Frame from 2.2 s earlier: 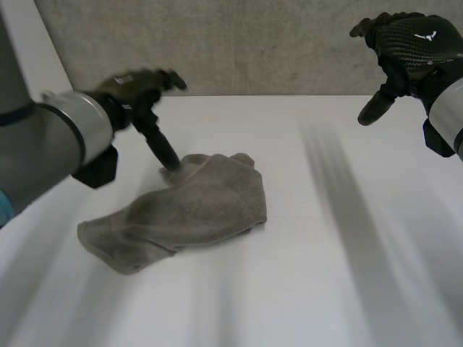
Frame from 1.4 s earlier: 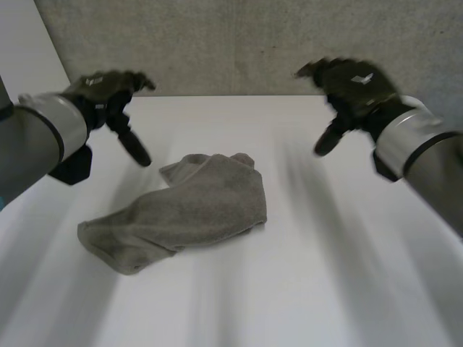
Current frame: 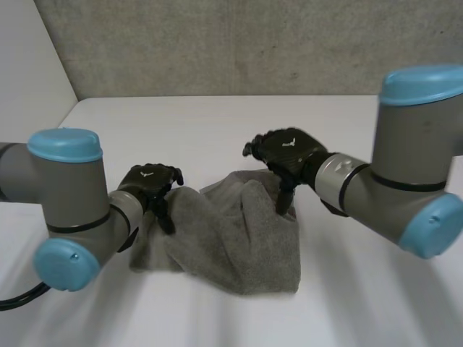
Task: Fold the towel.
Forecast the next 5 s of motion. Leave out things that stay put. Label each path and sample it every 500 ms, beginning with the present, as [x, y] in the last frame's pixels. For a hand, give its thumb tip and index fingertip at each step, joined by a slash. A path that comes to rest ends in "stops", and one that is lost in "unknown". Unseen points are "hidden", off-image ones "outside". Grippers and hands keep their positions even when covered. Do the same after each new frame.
gray towel: [223, 231] [229, 220] [236, 208] [239, 207] [239, 209] [237, 209] [243, 207] [247, 181] [237, 117] [233, 49] [238, 123]
left robot hand: [171, 231]/[180, 183] [163, 226]/[173, 188] [156, 222]/[166, 193] [140, 231]/[154, 202] [135, 240]/[153, 206] [135, 239]/[155, 199] [138, 234]/[155, 198] [133, 193]/[142, 168] [114, 115]/[119, 89] [100, 49]/[106, 31] [121, 149]/[134, 125]
right robot hand: [281, 213]/[245, 154] [288, 228]/[254, 183] [295, 243]/[263, 211] [298, 207]/[259, 155] [278, 205]/[236, 172] [295, 205]/[261, 183] [336, 212]/[312, 190] [400, 166]/[378, 136] [427, 64]/[406, 33] [397, 28]/[385, 9] [356, 156]/[334, 130]

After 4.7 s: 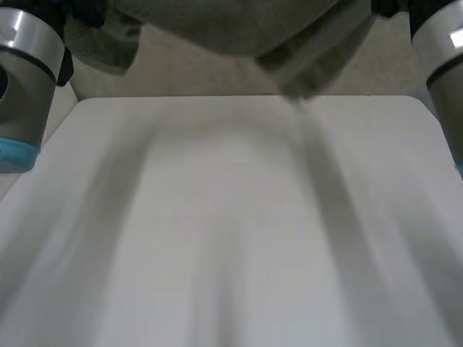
gray towel: [231, 22] [242, 191] [239, 191] [236, 191] [242, 193] [258, 196] [271, 212] [275, 223] [275, 229] [263, 240] [260, 243]
left robot hand: [94, 23]/[101, 7] [139, 233]/[156, 204] [132, 202]/[151, 173] [122, 217]/[134, 193] [116, 204]/[125, 181] [116, 164]/[125, 141] [128, 191]/[142, 148] [141, 209]/[156, 157] [137, 228]/[150, 196] [137, 250]/[160, 208] [157, 258]/[179, 218]
right robot hand: [386, 14]/[376, 0] [336, 251]/[305, 217] [348, 244]/[321, 209] [348, 249]/[321, 215] [356, 221]/[330, 187] [372, 147]/[349, 114] [366, 146]/[342, 117] [348, 173]/[321, 146] [345, 175]/[318, 147] stops

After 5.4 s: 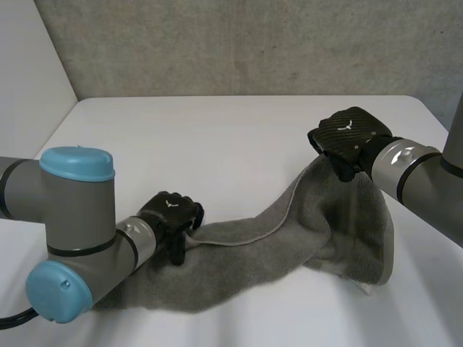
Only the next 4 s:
gray towel: [260, 243] [247, 205] [233, 167] [224, 111] [225, 143] [228, 183] [229, 182] stops
left robot hand: [177, 262]/[195, 228] [155, 194]/[168, 164] [133, 125]/[141, 99] [116, 93]/[122, 71] [122, 177]/[131, 151] [126, 232]/[137, 204] [123, 231]/[134, 201] [120, 229]/[131, 199] [118, 228]/[128, 197]
right robot hand: [346, 179]/[318, 152] [345, 145]/[320, 118] [343, 111]/[323, 84] [344, 100]/[324, 70] [342, 182]/[318, 151] [346, 236]/[320, 204] [355, 234]/[331, 203] [365, 230]/[343, 201] [374, 227]/[355, 199]

